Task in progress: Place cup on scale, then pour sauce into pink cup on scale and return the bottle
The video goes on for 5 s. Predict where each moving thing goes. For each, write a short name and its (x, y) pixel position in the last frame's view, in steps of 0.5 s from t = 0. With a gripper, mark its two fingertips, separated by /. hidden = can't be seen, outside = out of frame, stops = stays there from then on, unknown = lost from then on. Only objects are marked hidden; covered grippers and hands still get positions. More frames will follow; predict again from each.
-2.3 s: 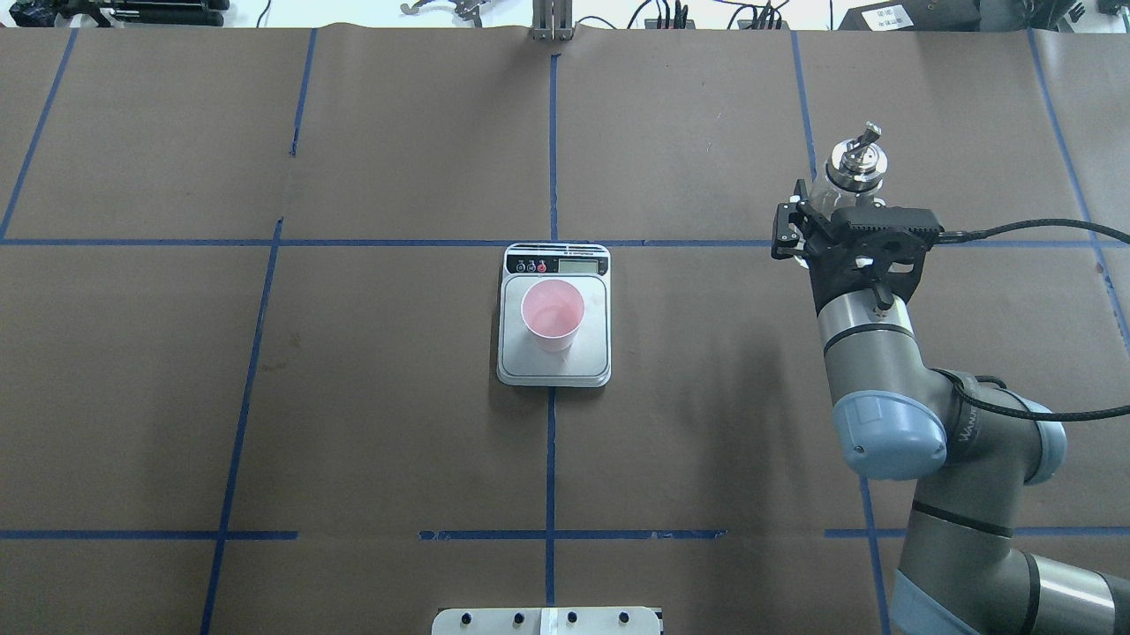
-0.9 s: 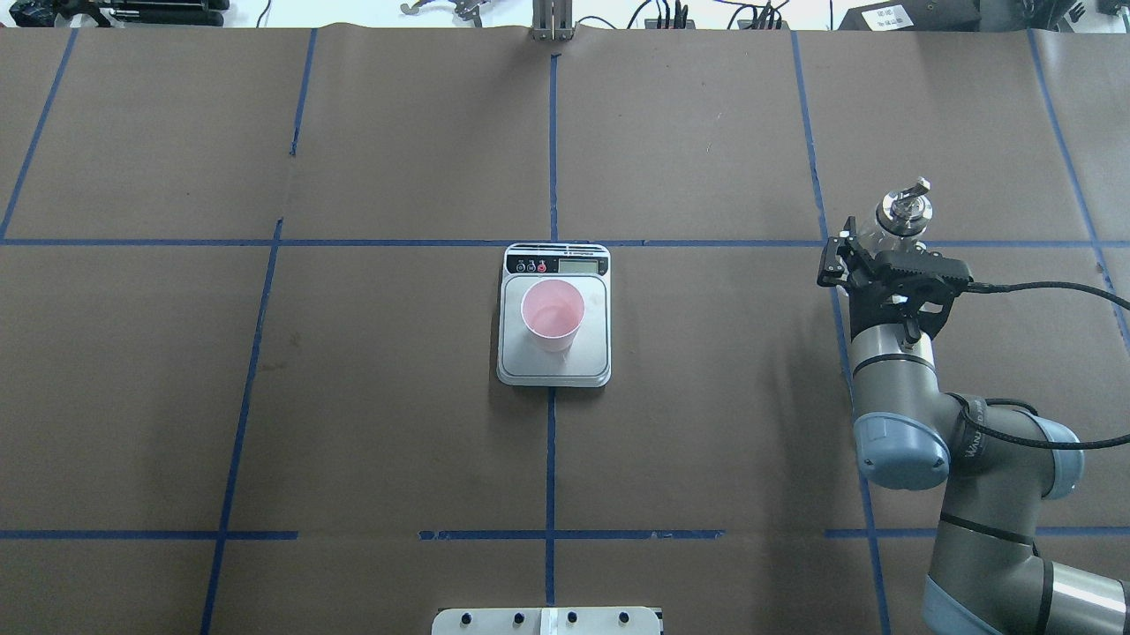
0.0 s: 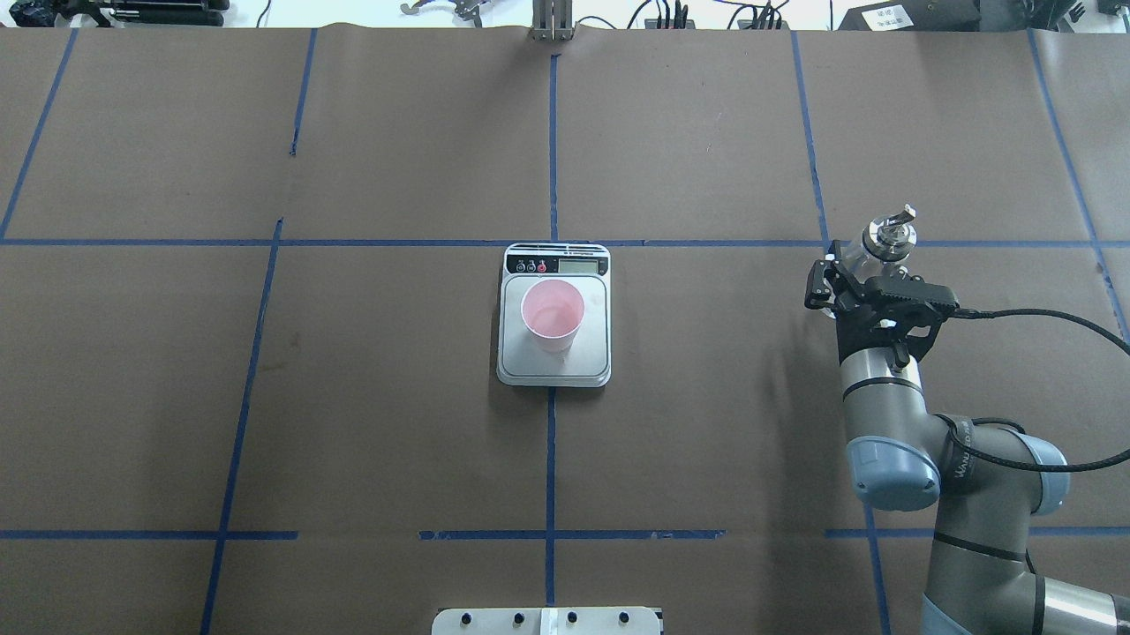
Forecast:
robot's right gripper: (837, 244)/(885, 251) (838, 245)/(885, 253) (841, 245)/(888, 253) (841, 248)/(888, 256) (838, 251)/(885, 259) (839, 254)/(886, 261) (838, 253)/(885, 260) (832, 254)/(889, 263) (826, 256)/(894, 266) stops

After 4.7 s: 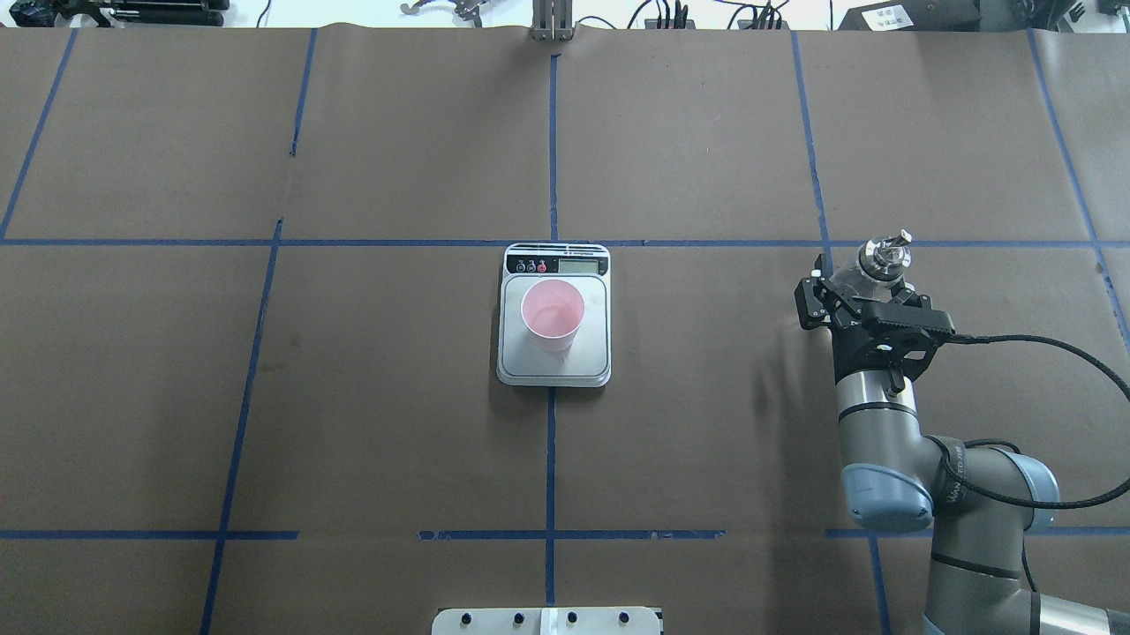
robot's right gripper: (823, 258)/(891, 267) (833, 267)/(903, 276) (831, 280)/(900, 289) (838, 304)/(909, 310) (851, 319)/(924, 322) (882, 304)/(960, 308) (895, 272)/(980, 276) (954, 199)/(1049, 200) (1048, 135)/outside outside outside

